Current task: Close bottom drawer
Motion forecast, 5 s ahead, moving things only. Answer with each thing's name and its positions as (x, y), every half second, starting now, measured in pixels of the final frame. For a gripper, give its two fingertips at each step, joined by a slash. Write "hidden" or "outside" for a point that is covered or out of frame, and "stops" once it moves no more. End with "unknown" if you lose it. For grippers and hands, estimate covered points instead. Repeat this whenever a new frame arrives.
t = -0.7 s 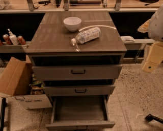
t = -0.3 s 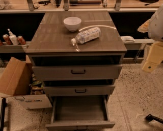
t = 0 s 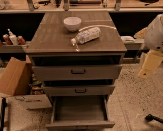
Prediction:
robot gripper with yellow fingers: (134, 37)/(139, 79) (115, 57)/(119, 96) (107, 70)/(111, 107) (104, 79)/(109, 115) (101, 89)/(107, 122) (98, 97)/(103, 129) (98, 100)/(104, 130) (97, 105)/(105, 130) (96, 111)/(106, 130) (95, 116)/(105, 130) (94, 123)/(102, 130)

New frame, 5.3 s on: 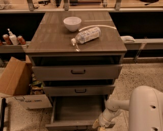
gray drawer with black handle: (80, 113) (80, 113) (80, 113) (80, 111) (80, 109) (80, 109) (80, 106) (80, 104) (79, 103) (79, 101) (79, 100)
robot gripper with yellow fingers: (93, 127)/(100, 130) (95, 129)/(100, 130) (97, 130)/(100, 130) (97, 129)/(100, 130) (97, 127)/(99, 129) (98, 125)/(100, 127) (99, 121)/(100, 124) (100, 118)/(101, 120) (100, 113)/(101, 116) (96, 107)/(97, 109) (95, 104)/(97, 106)

